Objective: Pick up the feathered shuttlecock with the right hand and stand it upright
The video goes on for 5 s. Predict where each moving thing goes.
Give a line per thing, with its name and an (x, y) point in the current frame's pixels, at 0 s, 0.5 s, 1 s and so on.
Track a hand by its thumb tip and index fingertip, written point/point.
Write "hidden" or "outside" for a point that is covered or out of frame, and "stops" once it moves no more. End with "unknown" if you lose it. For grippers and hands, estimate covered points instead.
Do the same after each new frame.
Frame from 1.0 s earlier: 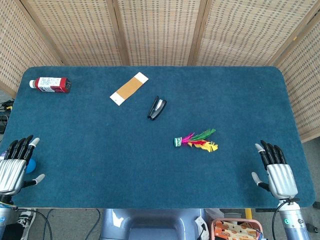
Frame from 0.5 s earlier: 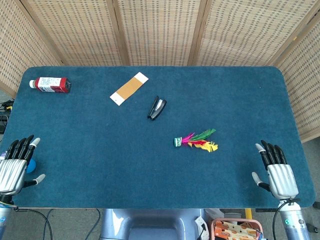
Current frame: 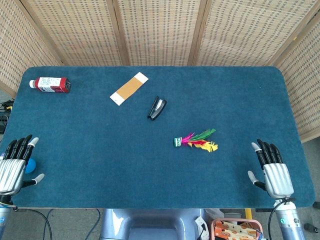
feathered shuttlecock: (197, 140) (197, 140) (197, 140) (197, 140) (197, 141) (196, 141) (196, 142) (196, 142) (196, 141) (198, 139) (218, 128)
right robot hand: (249, 172)/(253, 143) (226, 155)/(225, 136) (219, 145)/(216, 131) (215, 142)/(212, 127) (212, 142)/(209, 129) (208, 141)/(206, 131) (208, 140)/(206, 131) (208, 140)/(207, 132) (209, 140)/(208, 133) (210, 136)/(210, 130) (218, 127)/(217, 121)

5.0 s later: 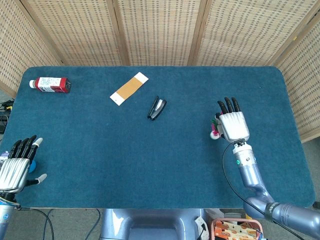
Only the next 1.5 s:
right robot hand: (218, 127)/(217, 121) (222, 128)/(220, 121) (227, 126)/(223, 113) (240, 129)/(238, 107)

